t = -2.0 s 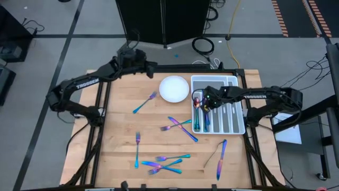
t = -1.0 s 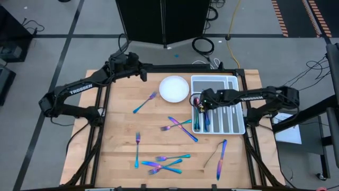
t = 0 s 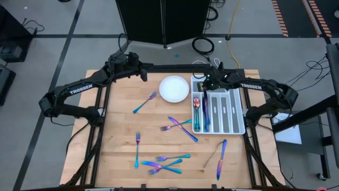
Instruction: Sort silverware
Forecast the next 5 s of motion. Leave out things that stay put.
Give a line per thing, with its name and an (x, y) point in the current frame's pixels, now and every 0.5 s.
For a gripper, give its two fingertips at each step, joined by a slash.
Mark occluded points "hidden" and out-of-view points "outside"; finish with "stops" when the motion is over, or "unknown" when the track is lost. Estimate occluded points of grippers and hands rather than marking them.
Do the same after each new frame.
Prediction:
iridescent knife: (206, 107) (206, 107) (206, 107) (206, 109) (206, 112) stops
robot's left gripper: (154, 65)/(154, 65) (154, 65)/(154, 65) (154, 65)/(154, 65) (153, 65)/(153, 65) (154, 71)/(154, 71) (155, 103)/(155, 103) (159, 147)/(159, 147) (147, 165)/(147, 165) (153, 162)/(153, 162) (156, 164)/(156, 164) (157, 162)/(157, 162)
robot's right gripper: (205, 86)/(205, 86) (205, 88)/(205, 88) (205, 80)/(205, 80) (204, 88)/(204, 88) (205, 86)/(205, 86) (195, 95)/(195, 95) (193, 133)/(193, 133) (184, 160)/(184, 160) (179, 174)/(179, 174) (181, 173)/(181, 173) (180, 171)/(180, 171)

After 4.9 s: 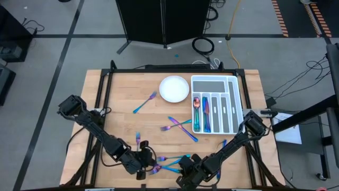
iridescent knife: (162, 167) (162, 167) (162, 167) (163, 164) (164, 162) (163, 161) (162, 161) (161, 161) (161, 160) (161, 160) (161, 156)
robot's left gripper: (157, 163)/(157, 163) (157, 162)/(157, 162) (157, 162)/(157, 162) (157, 162)/(157, 162) (160, 157)/(160, 161) (171, 169)/(168, 174) (173, 167)/(171, 171) (171, 166)/(169, 171) stops

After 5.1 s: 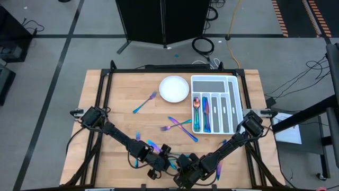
iridescent knife: (162, 154) (160, 150) (159, 148) (158, 148) stops
iridescent fork: (175, 155) (176, 153) (176, 152) (175, 149) (175, 146) (175, 143) stops
iridescent fork: (166, 160) (167, 157) (168, 154) (169, 152) (171, 151) (172, 150) (171, 150) (176, 150) (184, 152) (186, 153) hidden
robot's left gripper: (170, 163)/(168, 167) (170, 155)/(168, 159) (155, 141)/(154, 145) (150, 137)/(150, 141) (151, 142)/(150, 146) (149, 145)/(148, 149) (146, 150)/(145, 155) (146, 150)/(145, 155) (146, 150)/(145, 155) (146, 152)/(145, 156) (148, 150)/(147, 154)
robot's right gripper: (181, 171)/(181, 171) (184, 174)/(184, 174) (181, 168)/(181, 168) (170, 156)/(170, 156) (175, 154)/(175, 154) (184, 150)/(184, 150) (174, 148)/(174, 148) (180, 149)/(180, 149) (194, 156)/(194, 156) (180, 148)/(180, 148) (178, 150)/(178, 150)

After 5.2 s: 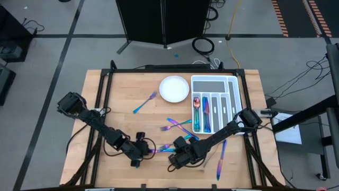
robot's left gripper: (149, 151)/(148, 155) (153, 150)/(152, 155) (157, 144)/(156, 153) (152, 143)/(151, 152) (150, 145)/(148, 154) (150, 145)/(149, 154) (151, 145)/(149, 154) (150, 145)/(148, 154) (149, 144)/(147, 153) (147, 146)/(146, 152) (148, 145)/(147, 150)

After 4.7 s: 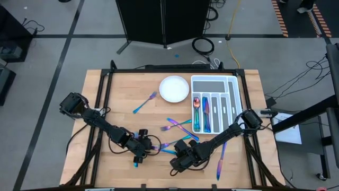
iridescent knife: (158, 149) (158, 149) (158, 149) (158, 150) (159, 152) (159, 153) (158, 152) (158, 153) (160, 154) (177, 138) (194, 121)
robot's left gripper: (147, 146)/(146, 152) (149, 144)/(149, 148) (150, 144)/(149, 147) (149, 145)/(149, 148) (148, 149)/(147, 152) (148, 149)/(147, 152) (148, 148)/(148, 152) (150, 150)/(149, 153) (152, 149)/(151, 152) (143, 129)/(143, 133) (136, 123)/(136, 126)
robot's right gripper: (180, 154)/(180, 154) (180, 154)/(180, 154) (179, 153)/(179, 153) (173, 152)/(173, 152) (159, 154)/(161, 150) (158, 158)/(160, 152) (163, 156)/(165, 150) (162, 156)/(164, 151) (162, 157)/(162, 157) (169, 149)/(169, 149) (202, 126)/(202, 126)

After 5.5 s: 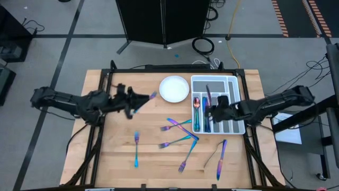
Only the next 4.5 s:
iridescent knife: (210, 105) (208, 109) (207, 112) stops
robot's left gripper: (150, 97)/(150, 99) (150, 87)/(150, 89) (146, 80)/(145, 83) (149, 82)/(149, 84) (152, 84)/(152, 87) (158, 93)/(158, 95) (163, 102)/(163, 104) (168, 111)/(167, 114) (170, 118)/(169, 120) (164, 120)/(163, 123)
robot's right gripper: (209, 109)/(209, 109) (204, 111)/(204, 111) (205, 116)/(205, 116) (205, 116)/(208, 116) (202, 116)/(205, 116) (211, 155)/(214, 154) (196, 144)/(199, 144) (187, 132)/(190, 131) (188, 132)/(190, 131) (185, 130)/(187, 128)

